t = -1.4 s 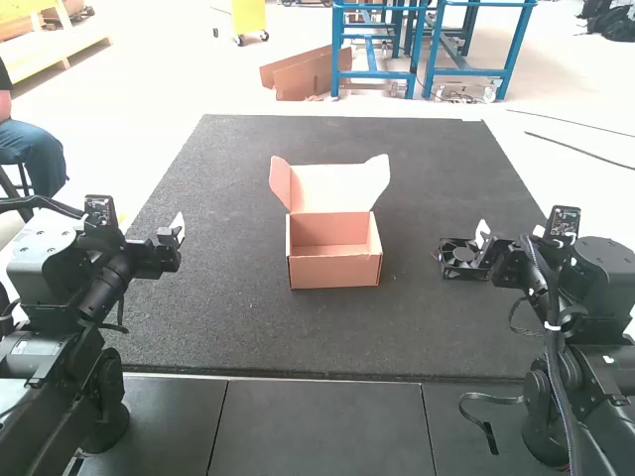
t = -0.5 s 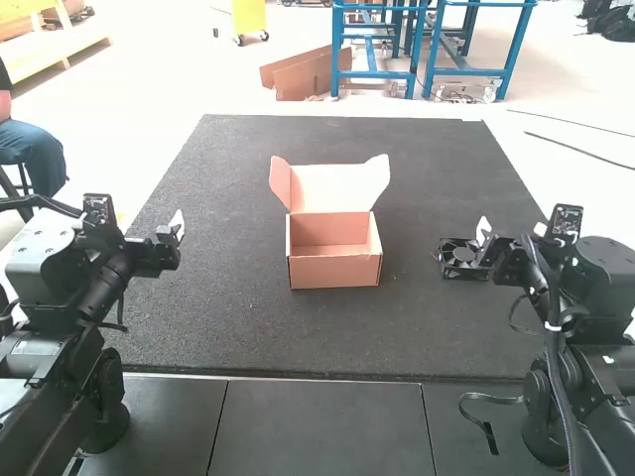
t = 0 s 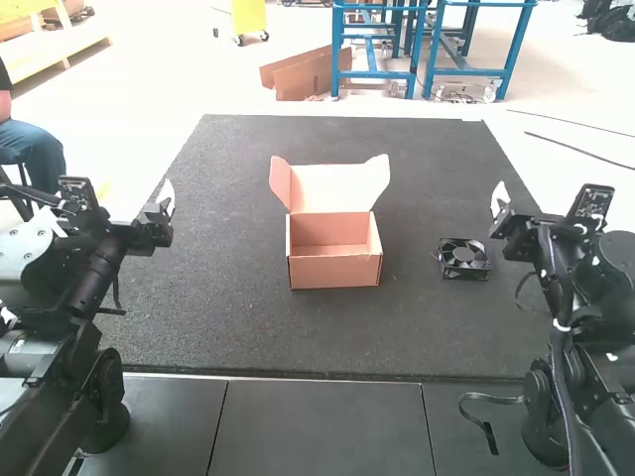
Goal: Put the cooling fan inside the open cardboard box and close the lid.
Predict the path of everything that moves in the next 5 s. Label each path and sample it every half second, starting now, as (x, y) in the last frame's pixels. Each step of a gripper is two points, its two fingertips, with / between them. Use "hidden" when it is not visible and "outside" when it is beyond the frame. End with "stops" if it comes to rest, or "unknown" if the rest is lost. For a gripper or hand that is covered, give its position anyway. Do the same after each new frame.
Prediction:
black cooling fan: (464, 259) (464, 259) (464, 259) (464, 259) (464, 259) (464, 259) (465, 259) (469, 260) (472, 261) (456, 248) (417, 214)
robot's left gripper: (109, 185)/(166, 186) (108, 144)/(165, 143) (103, 138)/(161, 136) (108, 162)/(167, 161) (133, 170)/(187, 171) (133, 159)/(188, 158) (133, 157)/(188, 156) (133, 155)/(188, 154) stops
robot's right gripper: (501, 190)/(556, 195) (506, 149)/(563, 157) (504, 117)/(559, 128) (498, 195)/(551, 201) (500, 241)/(548, 245) (486, 243)/(528, 248) (482, 251)/(522, 257) (481, 256)/(519, 262) (495, 260)/(495, 260) (494, 251)/(494, 251) (509, 180)/(509, 180)

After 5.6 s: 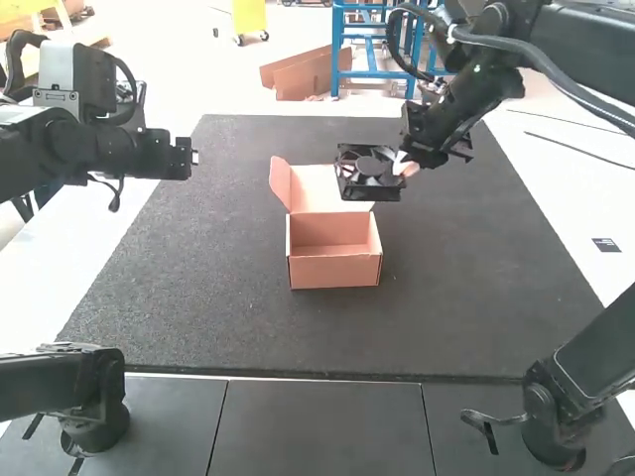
black cooling fan: (369, 173) (336, 192) (332, 210) (335, 234) (339, 255) stops
robot's left gripper: (139, 160)/(192, 159) (140, 161)/(193, 159) (141, 161)/(194, 159) (141, 162)/(194, 159) (143, 160)/(195, 156) (179, 162)/(226, 159) (200, 179)/(243, 174) (209, 179)/(251, 174) (224, 169)/(264, 163) (248, 170)/(287, 165) (248, 170)/(287, 164)
robot's right gripper: (395, 174)/(395, 174) (359, 188)/(359, 188) (354, 206)/(354, 206) (359, 230)/(359, 230) (333, 208)/(363, 216) (382, 139)/(420, 147) (386, 157)/(423, 160) (383, 135)/(420, 139) (376, 140)/(412, 145) (376, 149)/(405, 153) (377, 153)/(401, 158)

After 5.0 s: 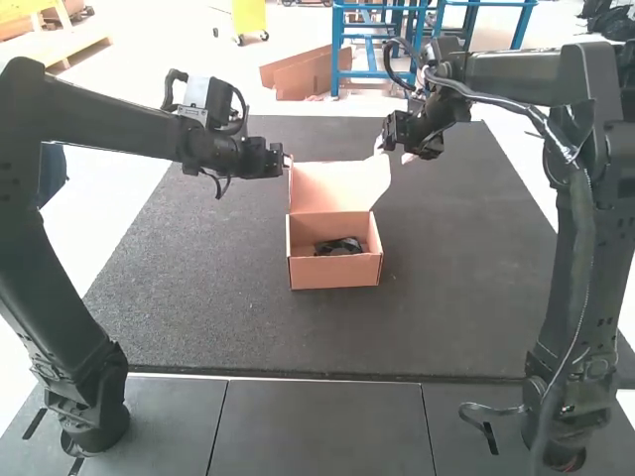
robot's left gripper: (248, 170)/(287, 164) (248, 170)/(286, 165) (248, 171)/(286, 165) (247, 173)/(286, 168) (247, 184)/(285, 178) (243, 175)/(283, 170) (252, 186)/(292, 181) (248, 193)/(288, 189) (244, 204)/(284, 200) (236, 197)/(279, 193) (229, 167)/(272, 162)
robot's right gripper: (377, 153)/(401, 158) (378, 155)/(391, 157) (382, 157)/(382, 157) (382, 160)/(382, 160) (377, 170)/(377, 170) (379, 186)/(379, 186) (381, 195)/(381, 195) (375, 208)/(375, 208) (368, 234)/(368, 234) (376, 238)/(376, 238) (364, 236)/(398, 236)

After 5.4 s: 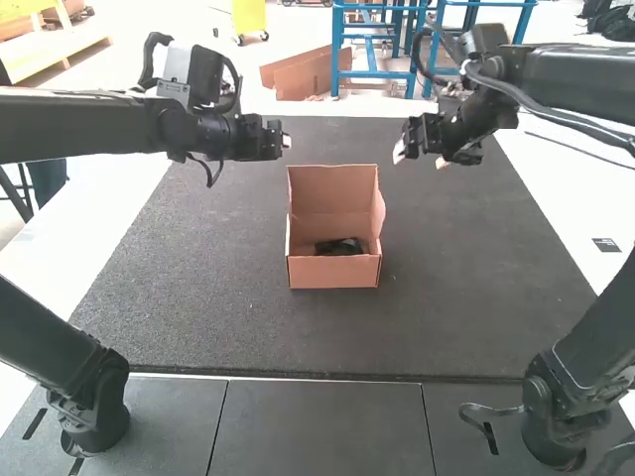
brown cardboard box: (333, 226) (333, 226) (333, 226) (333, 226) (333, 231) (333, 246) stops
robot's left gripper: (242, 148)/(285, 143) (275, 151)/(318, 148) (269, 144)/(311, 140) (276, 153)/(317, 154) (274, 166)/(314, 169) (290, 190)/(331, 198) (286, 214)/(325, 226) (284, 225)/(322, 243) (277, 192)/(318, 210) (238, 96)/(286, 102) (183, 137)/(235, 142)
robot's right gripper: (396, 162)/(434, 164) (443, 151)/(485, 155) (440, 170)/(482, 176) (441, 159)/(483, 167) (440, 159)/(482, 167) (440, 148)/(481, 156) (438, 146)/(480, 154) (441, 135)/(483, 145) (448, 134)/(490, 146) (448, 121)/(491, 127) (461, 169)/(509, 168)

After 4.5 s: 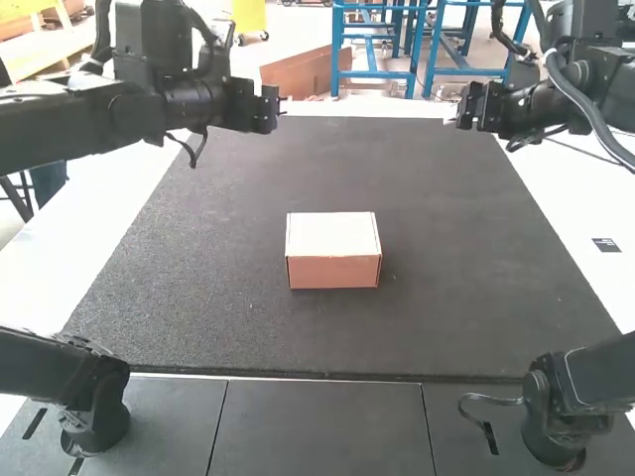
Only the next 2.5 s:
robot's left gripper: (238, 96)/(286, 102) (183, 137)/(235, 142) (152, 179)/(205, 184) (170, 210)/(220, 217) (133, 219)/(186, 215) (143, 219)/(195, 223)
robot's right gripper: (448, 121)/(491, 127) (461, 169)/(509, 168) (475, 196)/(527, 194) (475, 217)/(527, 213) (478, 231)/(531, 228) (478, 232)/(531, 229)

